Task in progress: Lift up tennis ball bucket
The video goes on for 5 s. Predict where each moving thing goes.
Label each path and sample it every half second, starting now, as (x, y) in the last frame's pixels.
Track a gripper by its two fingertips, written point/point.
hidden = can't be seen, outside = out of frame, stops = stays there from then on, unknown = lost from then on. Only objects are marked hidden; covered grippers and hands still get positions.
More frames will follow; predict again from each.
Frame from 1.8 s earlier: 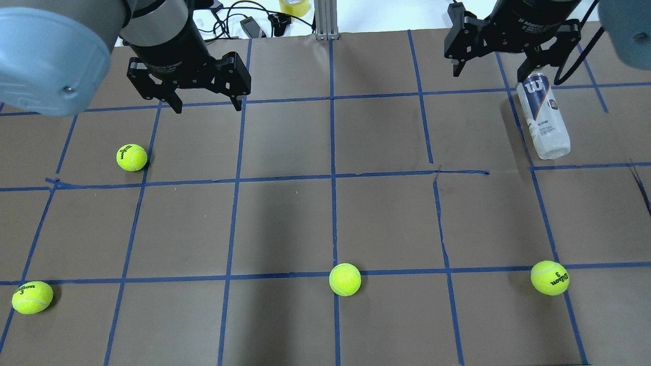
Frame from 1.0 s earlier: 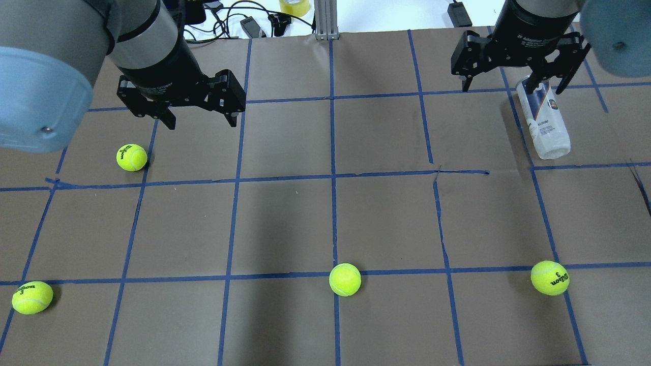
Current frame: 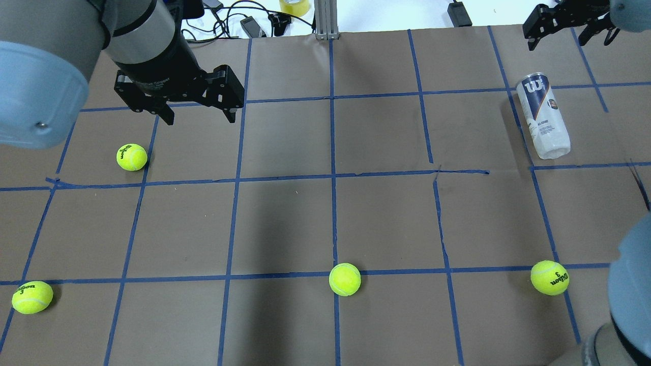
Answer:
white and navy tennis ball can: (543, 116) (543, 116) (543, 116) (543, 116) (541, 115) (535, 106) (502, 91) (437, 104) (372, 118) (339, 130) (319, 141)
robot's left gripper: (172, 119)/(228, 115) (156, 116)/(212, 111) (158, 123)/(214, 117) (154, 126)/(209, 120) (153, 129)/(208, 126) (122, 113)/(176, 114) (121, 111)/(175, 111) (137, 114)/(189, 110) (144, 118)/(196, 111) (151, 126)/(201, 119) (151, 127)/(200, 120)
robot's right gripper: (532, 46)/(576, 41) (519, 63)/(556, 59) (517, 77)/(552, 74) (516, 86)/(550, 83) (516, 89)/(545, 87) (515, 77)/(544, 74) (459, 60)/(487, 51) (373, 87)/(394, 69) (324, 110)/(336, 87) (283, 138)/(289, 112) (277, 155)/(279, 129)

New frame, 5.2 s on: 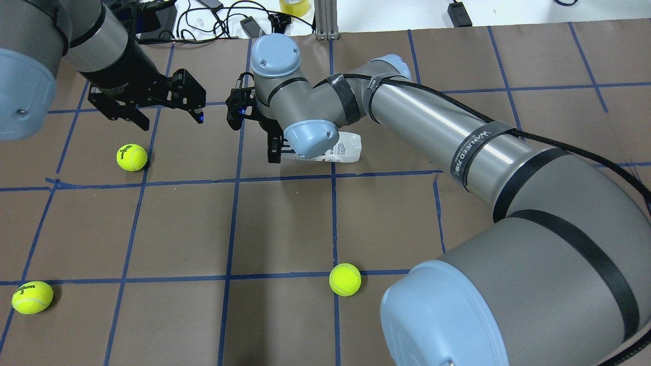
white and navy tennis ball can: (317, 145) (304, 151) (302, 153) (302, 153) (302, 153) (302, 153) (302, 153) (311, 150) (315, 141) (298, 118) (285, 116)
robot's left gripper: (150, 126)/(199, 119) (151, 126)/(200, 118) (162, 125)/(208, 115) (192, 127)/(229, 113) (221, 135)/(249, 122) (244, 142)/(265, 128) (262, 156)/(279, 141) (280, 152)/(292, 139) (296, 130)/(297, 129) (292, 102)/(294, 100) (288, 103)/(291, 102)
robot's right gripper: (276, 159)/(278, 133) (256, 160)/(259, 128) (269, 148)/(274, 117) (326, 116)/(337, 87) (395, 98)/(415, 67) (402, 110)/(434, 85) (424, 96)/(470, 78) (438, 92)/(493, 81) (442, 87)/(499, 81) stops

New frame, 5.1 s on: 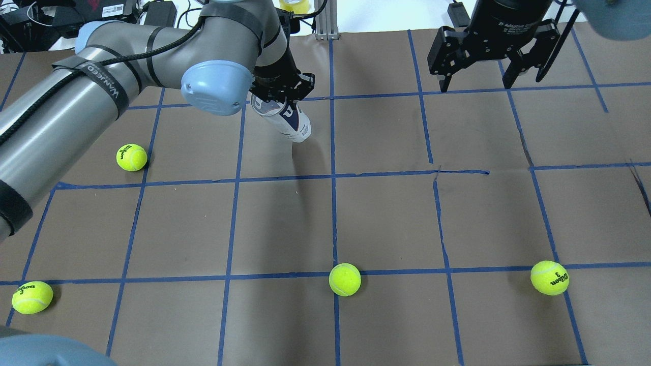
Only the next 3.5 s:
robot's left gripper: (289, 105)/(292, 105) (286, 109)/(289, 109) (297, 115)/(299, 116) (302, 119)/(307, 119) (289, 107)/(326, 109) (271, 95)/(317, 94) (240, 102)/(293, 100) (168, 93)/(224, 87)

